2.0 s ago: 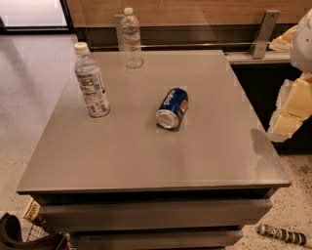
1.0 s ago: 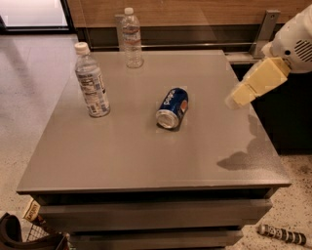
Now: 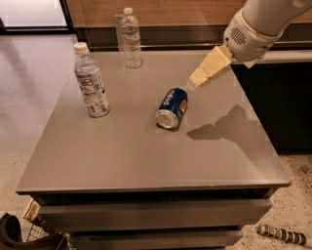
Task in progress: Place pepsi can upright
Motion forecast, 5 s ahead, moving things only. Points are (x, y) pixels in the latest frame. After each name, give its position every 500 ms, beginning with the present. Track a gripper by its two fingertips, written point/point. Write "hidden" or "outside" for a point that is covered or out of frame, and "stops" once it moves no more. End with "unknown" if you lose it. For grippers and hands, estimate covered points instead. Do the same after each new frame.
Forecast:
robot gripper: (190, 86)/(248, 66) (184, 83)/(248, 70) (179, 77)/(247, 75) (169, 71)/(242, 77) (157, 67)/(232, 75) (147, 69)/(219, 86) (138, 75)/(209, 98) (142, 86)/(212, 114) (148, 89)/(220, 114) (155, 87)/(228, 106) (156, 85)/(226, 105)

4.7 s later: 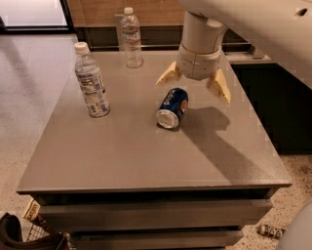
blue pepsi can: (173, 108) (173, 108) (173, 108) (173, 108) (173, 109) (171, 109) (171, 109) (176, 97) (188, 81) (200, 67) (203, 54)
robot gripper: (156, 85)/(229, 104) (154, 85)/(223, 106) (150, 86)/(215, 111) (151, 92)/(206, 113) (159, 107)/(187, 116) (158, 108)/(185, 118) (158, 108)/(184, 118) (163, 96)/(190, 105) (174, 80)/(201, 89) (185, 65)/(212, 73) (187, 53)/(215, 60)

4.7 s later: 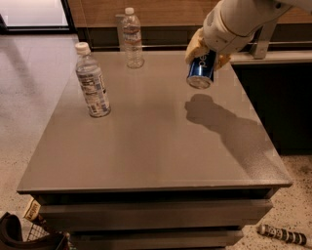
blue pepsi can: (203, 62) (204, 50) (200, 49) (195, 56) (192, 71) (187, 81) (182, 84) (179, 89) (178, 95) stops
robot gripper: (187, 62)/(215, 69) (187, 49)/(215, 55) (183, 48)/(207, 49) (178, 56)/(199, 51) (176, 73)/(194, 62) (172, 85)/(187, 71) (169, 89)/(181, 73) (166, 93)/(177, 77) (166, 98)/(176, 83) (167, 102)/(178, 87) (167, 102)/(178, 87)

